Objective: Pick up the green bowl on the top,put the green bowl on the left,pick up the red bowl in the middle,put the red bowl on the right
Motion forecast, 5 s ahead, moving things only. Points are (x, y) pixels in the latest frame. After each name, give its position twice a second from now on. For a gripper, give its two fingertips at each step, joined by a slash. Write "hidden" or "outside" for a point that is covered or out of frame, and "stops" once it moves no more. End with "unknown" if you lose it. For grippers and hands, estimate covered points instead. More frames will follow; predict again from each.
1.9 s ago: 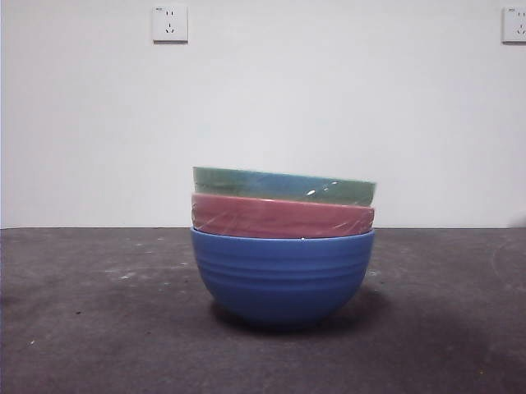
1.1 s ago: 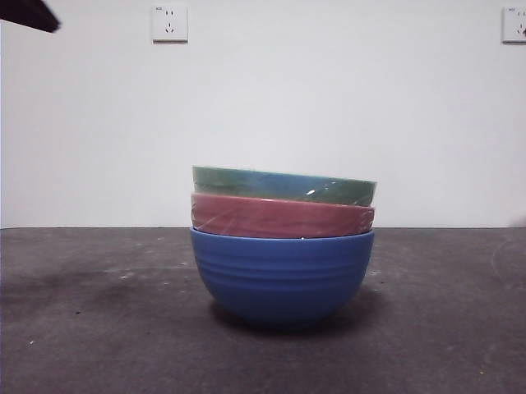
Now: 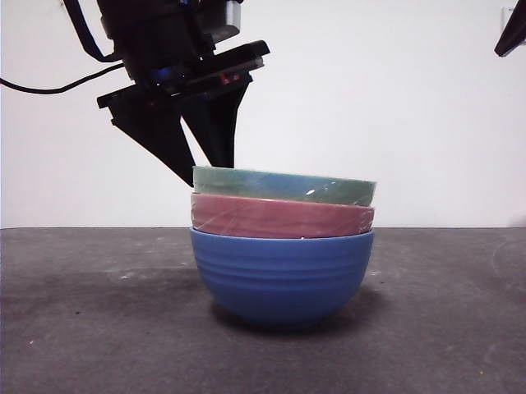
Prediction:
green bowl: (282, 220) (279, 209) (188, 126) (103, 194) (89, 251) (89, 269) stops
red bowl: (282, 245) (281, 243) (285, 245) (287, 245) (287, 245) (287, 245) (287, 245) (286, 234) (283, 184) (377, 158) (468, 204)
left gripper: (198, 190)/(224, 184) (205, 168)/(217, 170) (126, 82)/(135, 86) (33, 153)/(41, 155) (15, 217)/(27, 219) (41, 158)/(53, 163) (43, 3)/(51, 8) (33, 3)/(39, 7) stops
right gripper: (498, 54)/(524, 83) (497, 54)/(524, 82) (497, 53)/(524, 82) (496, 53)/(524, 81) (490, 59)/(524, 86) (429, 74)/(474, 101) (356, 167)/(390, 173) (354, 209)/(367, 208) (349, 162)/(359, 162) (346, 135)/(355, 135) outside

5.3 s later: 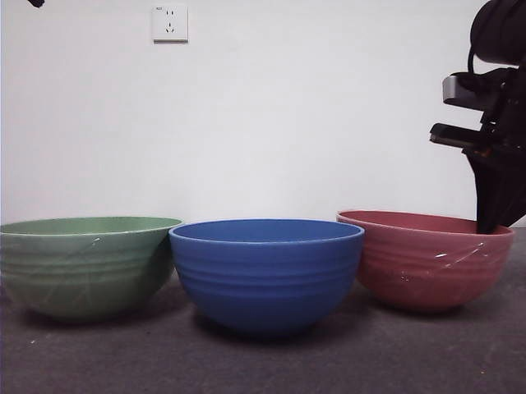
right gripper: (484, 234)/(493, 232) (435, 67)/(465, 77) outside outside outside outside outside outside outside outside outside

